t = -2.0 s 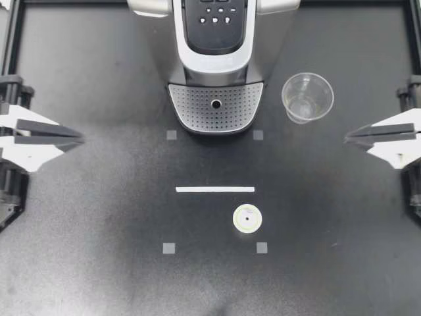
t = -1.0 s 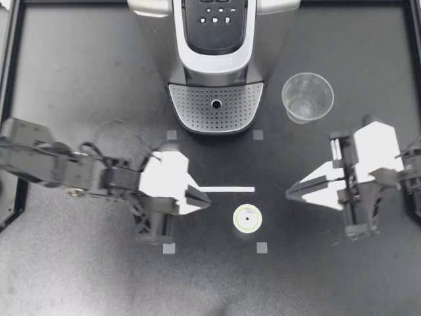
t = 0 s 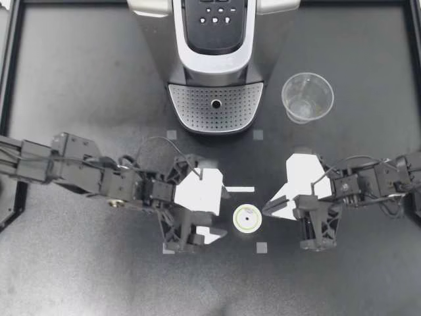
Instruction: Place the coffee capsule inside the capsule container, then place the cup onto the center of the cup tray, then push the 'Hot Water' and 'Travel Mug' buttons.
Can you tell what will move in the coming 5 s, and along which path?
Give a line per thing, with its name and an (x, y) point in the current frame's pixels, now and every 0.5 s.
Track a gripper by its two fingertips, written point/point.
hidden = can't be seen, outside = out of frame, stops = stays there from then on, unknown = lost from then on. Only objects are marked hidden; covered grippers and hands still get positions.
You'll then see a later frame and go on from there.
white coffee capsule: (247, 219) (247, 219) (247, 219) (247, 218) (247, 218) (247, 217) (241, 215) (217, 207) stops
coffee machine lid: (214, 32) (214, 32) (214, 32) (214, 32) (214, 32) (214, 32) (214, 32) (214, 32) (214, 32) (214, 23) (214, 14)
robot's left gripper: (233, 194)/(229, 242) (243, 199)/(239, 246) (248, 200)/(244, 247) (252, 199)/(247, 245) (254, 201)/(250, 242) (254, 205)/(251, 238) (248, 206)/(246, 235) (223, 197)/(220, 227) (220, 196)/(217, 226) stops
robot's right gripper: (266, 213)/(266, 209) (268, 218)/(268, 214) (266, 218)/(266, 215) (263, 219)/(263, 215) (262, 219)/(262, 215) (261, 219)/(261, 215) (259, 213)/(259, 209) (259, 109)/(260, 106) (237, 86)/(238, 82) (235, 62)/(236, 59) (243, 9)/(245, 5)

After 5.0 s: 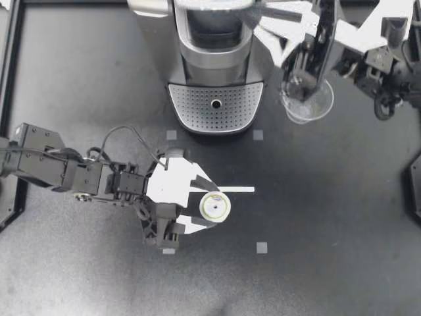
white coffee capsule: (215, 207) (215, 207) (221, 195) (213, 137) (210, 94) (214, 74) (217, 68) (218, 69) (217, 66) (216, 62) (215, 59)
robot's left gripper: (220, 196)/(217, 226) (220, 195)/(217, 225) (226, 179)/(220, 213) (229, 131)/(220, 168) (203, 64)/(196, 102) (219, 51)/(210, 86) (223, 52)/(215, 86) (222, 48)/(212, 86) (218, 31)/(210, 87) (200, 62)/(199, 121) (180, 126)/(173, 182)
robot's right gripper: (243, 9)/(245, 5) outside outside outside outside outside outside outside outside outside outside

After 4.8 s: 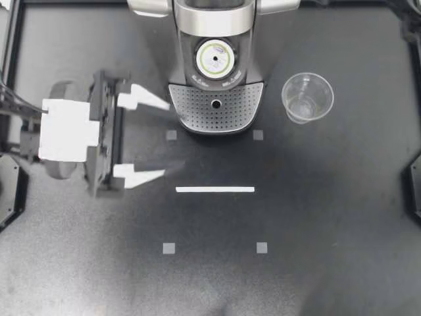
clear plastic cup: (307, 99) (307, 99) (307, 99) (307, 99) (307, 99) (307, 99) (307, 99) (307, 99) (306, 99) (302, 106) (280, 107)
coffee machine lid: (214, 7) (214, 8) (214, 13) (214, 23) (214, 31) stops
robot's left gripper: (184, 110)/(179, 169) (173, 128)/(166, 184) (172, 128)/(165, 185) (172, 128)/(165, 185) (172, 129)/(165, 185) (172, 134)/(165, 189) (178, 141)/(171, 194) stops
robot's right gripper: outside outside outside outside (261, 19)/(263, 16) (339, 80)/(340, 79) (339, 96)/(350, 95) (330, 97)/(346, 97) (325, 99)/(339, 98) (333, 93)/(335, 93) (308, 102)/(309, 103)

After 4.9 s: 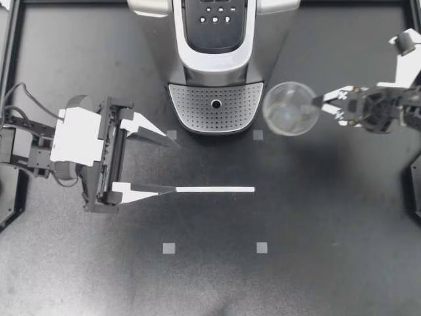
clear plastic cup: (291, 109) (252, 103) (231, 97) (223, 96) (219, 95) stops
robot's left gripper: (179, 143)/(171, 195) (178, 143)/(171, 196) (177, 144)/(169, 196) (176, 145)/(168, 197) (174, 147)/(166, 198) (174, 147)/(166, 199) (172, 147)/(165, 198) (167, 154)/(165, 191) (166, 152)/(160, 188) stops
robot's right gripper: (318, 100)/(320, 101) (280, 94)/(281, 94) (255, 87)/(257, 87) (249, 85)/(250, 85) (244, 84)/(247, 85) (237, 83)/(251, 85) (263, 90)/(275, 91) (260, 181)/(263, 159) (267, 175)/(266, 148) (269, 176)/(267, 148) (273, 175)/(271, 148)

